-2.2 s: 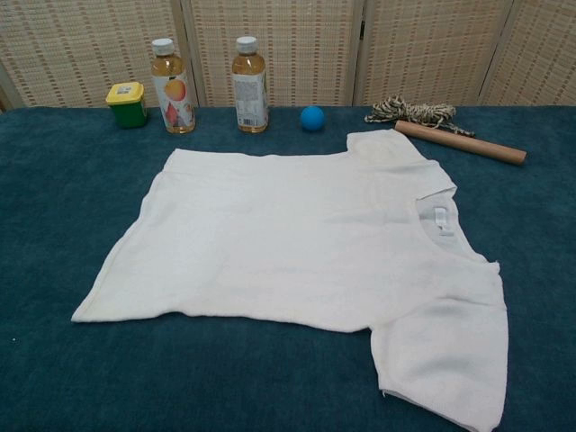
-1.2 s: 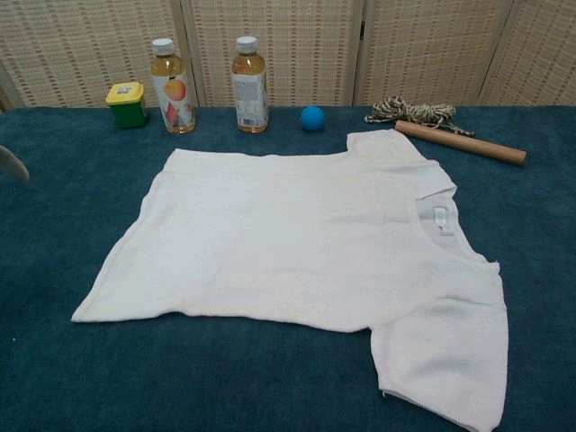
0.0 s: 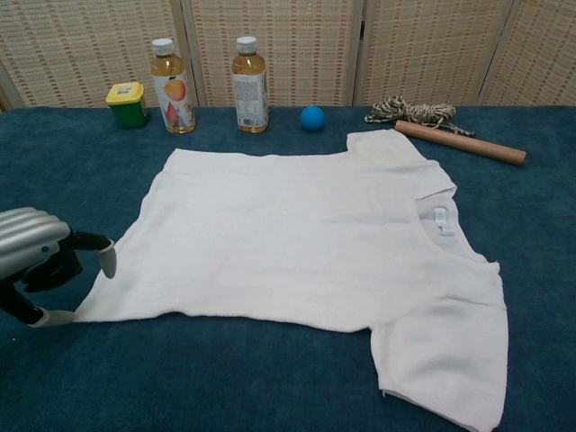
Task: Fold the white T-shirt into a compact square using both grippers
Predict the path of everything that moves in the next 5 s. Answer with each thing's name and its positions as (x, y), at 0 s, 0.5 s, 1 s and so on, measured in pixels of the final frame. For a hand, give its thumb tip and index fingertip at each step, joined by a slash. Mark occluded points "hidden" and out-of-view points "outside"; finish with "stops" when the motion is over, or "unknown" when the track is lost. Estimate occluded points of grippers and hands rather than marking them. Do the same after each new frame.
left robot hand: (75, 317)/(111, 277) (82, 320)/(115, 284) (94, 310)/(119, 283) (104, 300)/(118, 291) (107, 289)/(113, 294) (107, 278)/(112, 286) (103, 274)/(109, 282) (99, 276)/(105, 284) stops
right robot hand: outside outside outside outside outside outside outside (551, 328)/(524, 294) (520, 338)/(506, 308) (501, 331)/(490, 311) (490, 322)/(482, 315)

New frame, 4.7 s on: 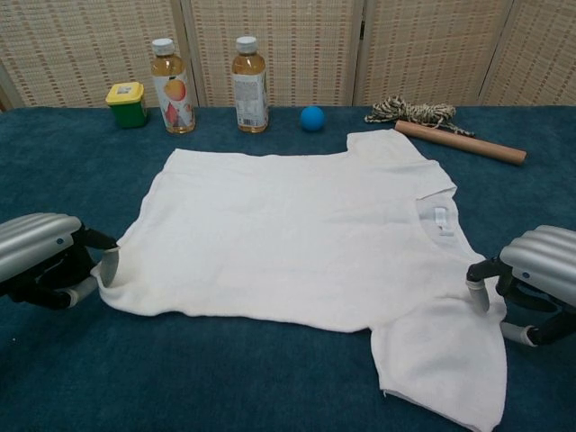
white T-shirt: (320, 253) (319, 253) (318, 253) (319, 256) (318, 271) (316, 297) (306, 326) (302, 342) (309, 320) (305, 308) (297, 297)
left robot hand: (100, 279)/(105, 287) (100, 279)/(105, 287) (88, 273)/(95, 279) (41, 267)/(48, 271) (0, 278)/(0, 279) (0, 306)/(0, 306) (0, 351)/(0, 351) (0, 371)/(0, 371) (4, 325)/(5, 323) (22, 260)/(29, 265) (58, 234)/(64, 240)
right robot hand: (494, 325)/(484, 311) (487, 320)/(481, 318) (499, 311)/(493, 306) (537, 300)/(530, 294) (574, 310)/(573, 305) (574, 335)/(574, 329) (574, 367)/(574, 361) (574, 383)/(574, 376) (574, 348)/(574, 341) (574, 300)/(572, 294) (533, 262)/(526, 256)

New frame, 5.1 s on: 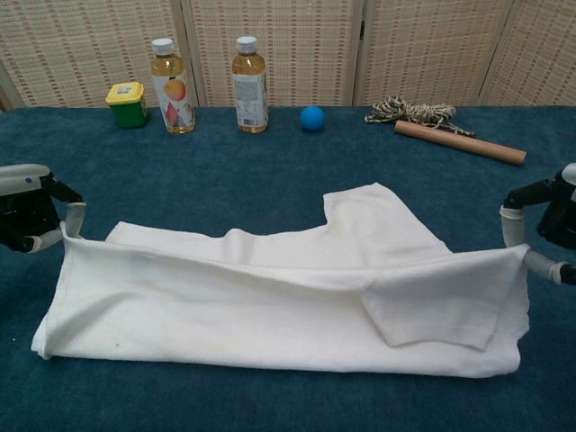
white T-shirt: (295, 295) (291, 289) (295, 287) (294, 284) (288, 283) stops
left robot hand: (67, 230)/(72, 237) (82, 227)/(87, 231) (110, 220)/(117, 224) (117, 220)/(123, 222) (112, 222)/(125, 223) (96, 222)/(123, 181) (78, 220)/(113, 158) (65, 214)/(100, 150) (51, 202)/(83, 136) (40, 193)/(74, 124) (41, 208)/(78, 139)
right robot hand: (522, 256)/(515, 249) (504, 242)/(497, 238) (500, 235)/(493, 230) (484, 224)/(478, 219) (457, 209)/(451, 204) (455, 210)/(449, 207) (451, 217)/(447, 213) (449, 224)/(433, 174) (455, 199)/(434, 121) (460, 233)/(436, 202) (472, 301)/(448, 269)

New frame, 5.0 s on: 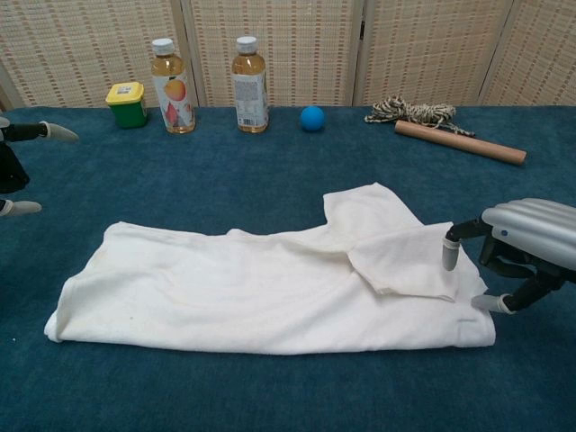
left robot hand: (41, 208)/(78, 139) (37, 209)/(74, 140) (30, 208)/(66, 138) (19, 210)/(55, 140) (4, 215)/(40, 145) (0, 216)/(34, 146) (0, 215)/(31, 145) stops
right robot hand: (472, 301)/(448, 269) (449, 296)/(438, 277) (432, 264)/(439, 256) (406, 208)/(414, 203) (387, 188)/(394, 183) (384, 185)/(392, 181) (384, 187)/(392, 183) (381, 186)/(364, 138) (383, 198)/(364, 137) (384, 200)/(372, 177) (384, 195)/(379, 183)

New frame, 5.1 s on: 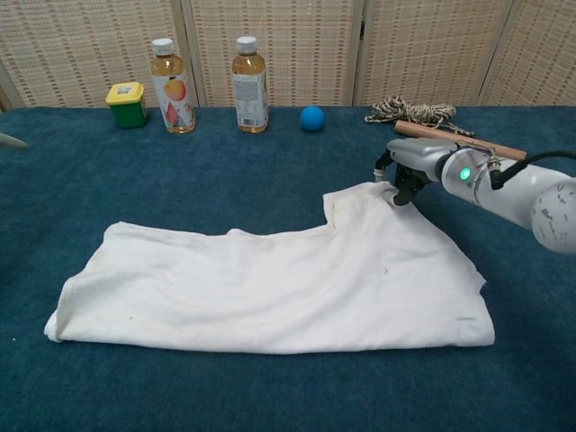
left robot hand: (0, 216)/(28, 147) (0, 215)/(27, 145) (0, 213)/(30, 143) (0, 216)/(34, 147) (0, 215)/(33, 147) (1, 218)/(37, 153) (17, 238)/(66, 192) (67, 262)/(116, 223) (74, 275)/(125, 241) (85, 280)/(134, 248) (96, 280)/(126, 260)
right robot hand: (384, 194)/(381, 185) (391, 182)/(386, 175) (411, 220)/(401, 213) (435, 239)/(423, 233) (455, 258)/(399, 208) (485, 223)/(433, 155) (559, 136)/(514, 60) (574, 143)/(545, 64) (574, 144)/(559, 64) outside outside

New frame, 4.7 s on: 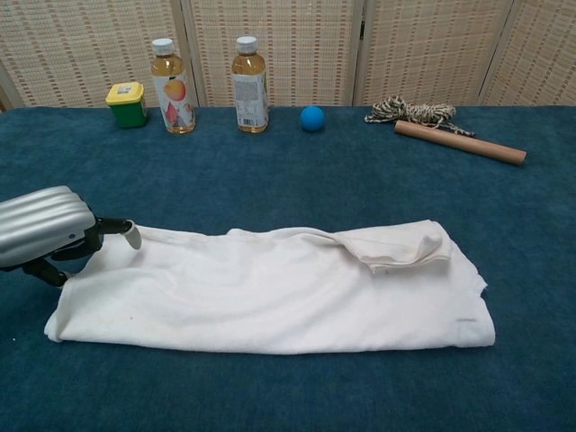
white T-shirt: (278, 289) (278, 289) (280, 289) (263, 287) (183, 290) (108, 292) (130, 288) (169, 286) (192, 288) (204, 290) (208, 292)
left robot hand: (91, 279)/(138, 248) (99, 280)/(118, 268) (108, 274)/(121, 271) (64, 267)/(75, 261) (11, 263)/(13, 257) (0, 254)/(0, 247) (33, 233)/(43, 227) (94, 224)/(110, 219) (172, 235)/(187, 230) (225, 248)/(239, 243) (249, 262)/(260, 256)

